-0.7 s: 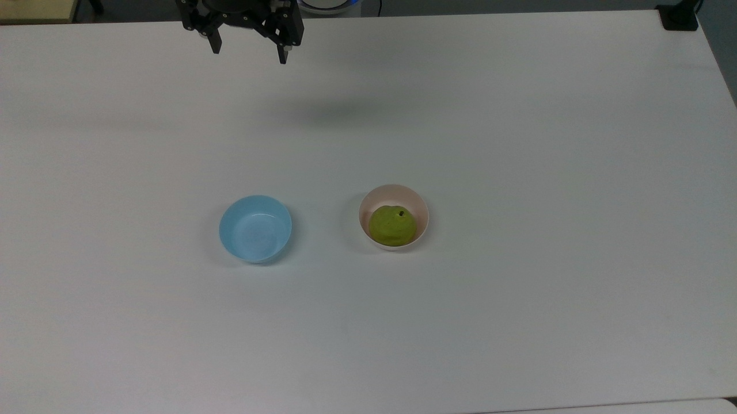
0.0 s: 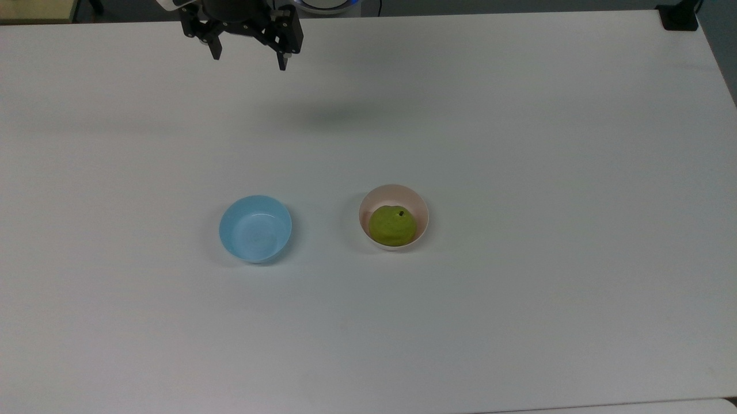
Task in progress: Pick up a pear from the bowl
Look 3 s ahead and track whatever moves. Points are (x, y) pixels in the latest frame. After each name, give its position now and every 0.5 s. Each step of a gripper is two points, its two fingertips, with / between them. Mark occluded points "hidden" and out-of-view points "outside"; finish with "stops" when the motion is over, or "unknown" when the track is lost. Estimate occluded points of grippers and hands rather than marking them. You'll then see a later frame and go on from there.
green pear: (393, 225) (393, 225) (393, 225) (392, 226) (385, 218) (340, 170) (297, 135)
gripper: (222, 57)/(281, 66) (277, 140)/(337, 143) (355, 209)/(409, 205) (372, 231)/(419, 224) (370, 232)/(413, 226) (316, 173)/(365, 167) (268, 133)/(311, 123)

